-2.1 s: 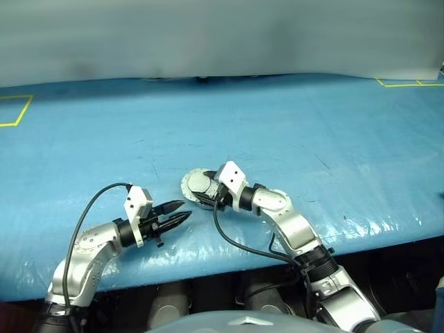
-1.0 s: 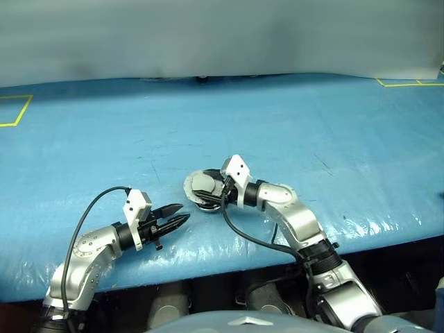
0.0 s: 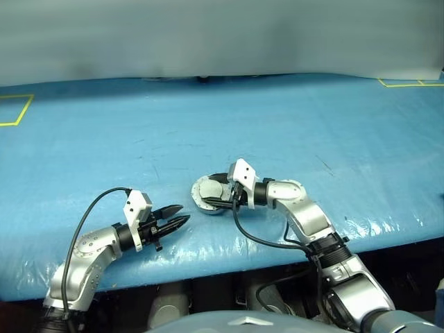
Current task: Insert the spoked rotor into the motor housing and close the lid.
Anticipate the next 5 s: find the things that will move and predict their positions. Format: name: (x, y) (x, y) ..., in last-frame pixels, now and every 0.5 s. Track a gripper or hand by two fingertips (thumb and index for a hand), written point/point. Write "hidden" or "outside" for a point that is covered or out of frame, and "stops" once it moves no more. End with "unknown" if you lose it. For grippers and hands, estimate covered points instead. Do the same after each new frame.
left gripper: (183, 206)/(190, 216) (184, 207)/(191, 216) (184, 193)/(191, 200) (188, 191)/(193, 197) (191, 190)/(194, 193) (191, 190)/(194, 192) (192, 189)/(195, 192) (194, 187)/(197, 189) (196, 192)/(199, 194) (201, 195)/(204, 198) (206, 196)/(209, 198)
right gripper: (202, 199)/(208, 177) (202, 200)/(207, 178) (202, 200)/(207, 178) (202, 200)/(208, 178) (202, 200)/(208, 178) (202, 200)/(209, 178) (202, 199)/(210, 178) (200, 198)/(208, 178) (201, 200)/(210, 177) (204, 198)/(216, 174) (213, 183)/(229, 167)

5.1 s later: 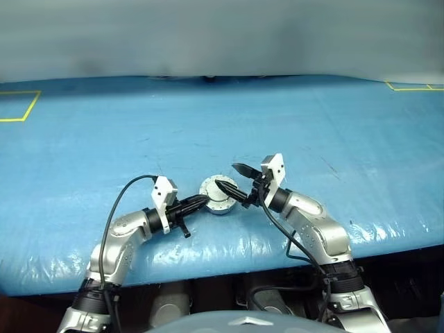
round silver lid: (219, 192) (221, 191) (221, 189) (222, 190) (221, 190) (221, 188) (228, 177) (230, 164) (221, 159) (203, 170) (202, 169)
round metal motor housing: (219, 197) (221, 195) (221, 194) (222, 194) (221, 194) (221, 192) (228, 181) (230, 168) (221, 163) (204, 173) (203, 172)
left gripper: (207, 196)/(210, 198) (207, 189)/(210, 192) (207, 193)/(210, 195) (208, 194)/(211, 196) (208, 195)/(211, 197) (206, 193)/(209, 196) (200, 183)/(203, 183) (199, 176)/(202, 173) (205, 175)/(207, 168) (208, 178)/(213, 167) (209, 176)/(212, 167)
right gripper: (214, 180)/(232, 165) (213, 182)/(230, 166) (212, 183)/(228, 168) (230, 174)/(243, 174) (235, 184)/(239, 189) (235, 187)/(239, 192) (244, 175)/(246, 182) (247, 164)/(247, 172) (239, 158)/(240, 168) (223, 166)/(225, 175) (222, 164)/(225, 173)

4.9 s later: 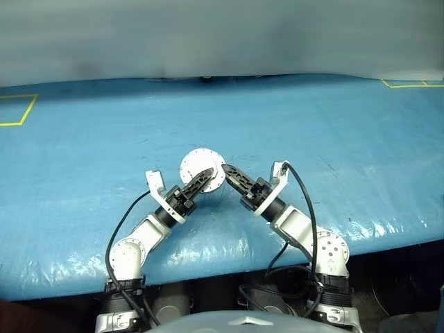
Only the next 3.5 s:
round silver lid: (203, 169) (202, 169) (170, 139) (165, 137) (157, 141) (139, 145) stops
round metal motor housing: (203, 172) (203, 172) (173, 143) (167, 141) (159, 145) (141, 149) stops
left gripper: (209, 177)/(213, 168) (207, 174)/(210, 165) (174, 144)/(173, 133) (169, 141)/(168, 130) (160, 143)/(159, 130) (132, 149)/(133, 132) (120, 150)/(135, 138) (176, 151)/(198, 163)
right gripper: (221, 164)/(225, 173) (224, 160)/(228, 169) (235, 153)/(239, 164) (234, 158)/(237, 168) (234, 161)/(237, 170) (234, 163)/(237, 173) (234, 169)/(239, 177) (249, 175)/(262, 171)
human hand: outside outside outside outside (386, 313)/(380, 322) (388, 287)/(381, 300) (396, 288)/(389, 300) (397, 296)/(390, 308)

